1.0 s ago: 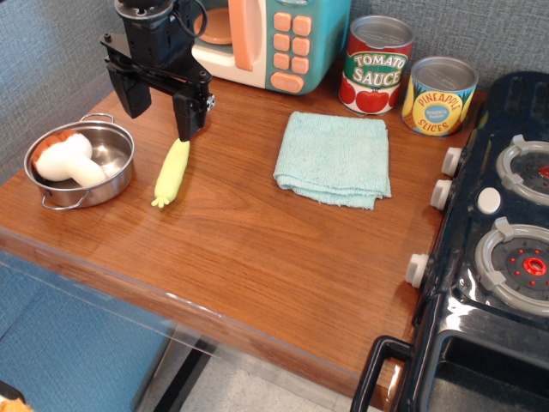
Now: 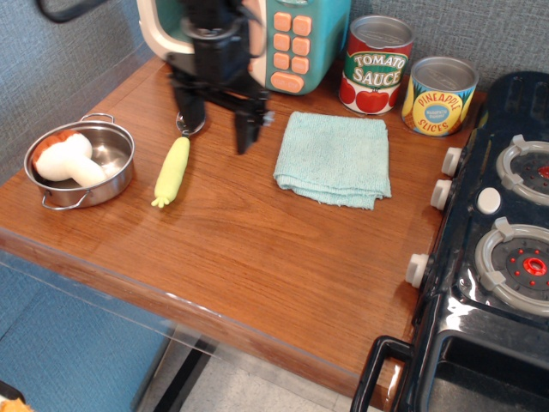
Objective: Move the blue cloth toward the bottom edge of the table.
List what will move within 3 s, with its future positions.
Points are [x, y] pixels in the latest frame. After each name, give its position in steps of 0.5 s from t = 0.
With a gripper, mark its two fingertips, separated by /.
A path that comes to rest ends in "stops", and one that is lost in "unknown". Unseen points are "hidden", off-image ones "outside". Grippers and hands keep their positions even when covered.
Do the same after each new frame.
light blue folded cloth: [334, 159] [334, 159] [334, 159] [334, 159] [324, 191] [320, 217] [315, 243]
black robot gripper: [193, 130]/[243, 154] [281, 107]/[329, 134] [307, 112]/[358, 135] [304, 144]/[353, 164] [293, 178]/[341, 203] [291, 194]/[340, 227] [289, 211]/[339, 251]

